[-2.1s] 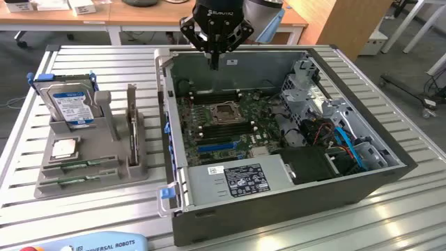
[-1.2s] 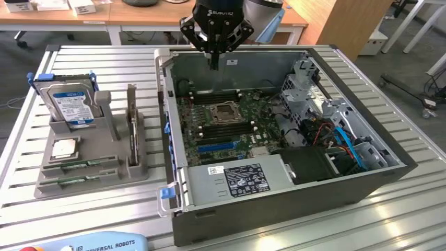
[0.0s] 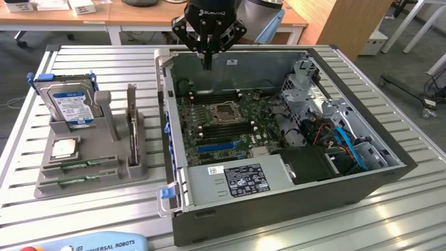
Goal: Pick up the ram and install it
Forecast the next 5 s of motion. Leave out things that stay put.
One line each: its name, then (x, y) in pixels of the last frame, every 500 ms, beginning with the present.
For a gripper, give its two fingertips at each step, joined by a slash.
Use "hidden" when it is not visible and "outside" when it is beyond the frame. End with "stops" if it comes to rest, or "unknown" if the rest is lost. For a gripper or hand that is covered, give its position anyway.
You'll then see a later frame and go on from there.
gripper: (206, 67)/(206, 67) (198, 67)/(198, 67) (191, 68)/(191, 68) (186, 68)/(186, 68) (179, 68)/(179, 68) (173, 69)/(173, 69) (169, 69)/(169, 69) (164, 70)/(164, 70) (159, 70)/(158, 70) (154, 70)/(154, 70) (148, 71)/(148, 71)

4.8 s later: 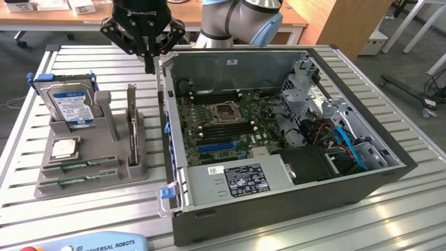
gripper: (151, 71)/(150, 71) (144, 71)/(143, 71) (137, 72)/(137, 72) (132, 72)/(131, 72) (126, 72)/(126, 72) (119, 73)/(119, 73) (112, 73)/(112, 73) (105, 73)/(105, 73) (98, 74)/(98, 74) (90, 74)/(90, 74) (83, 74)/(82, 74)

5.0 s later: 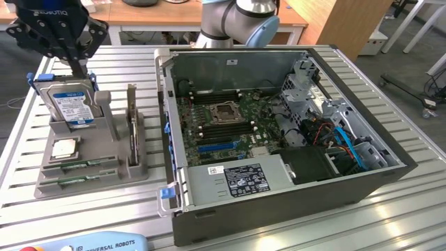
gripper: (83, 74)/(82, 74) (75, 75)/(75, 75) (68, 75)/(68, 75) (67, 75)/(66, 75) (66, 75)/(66, 75) (65, 75)/(65, 75) (65, 77)/(65, 77) (64, 80)/(64, 80) (63, 83)/(63, 83) stops

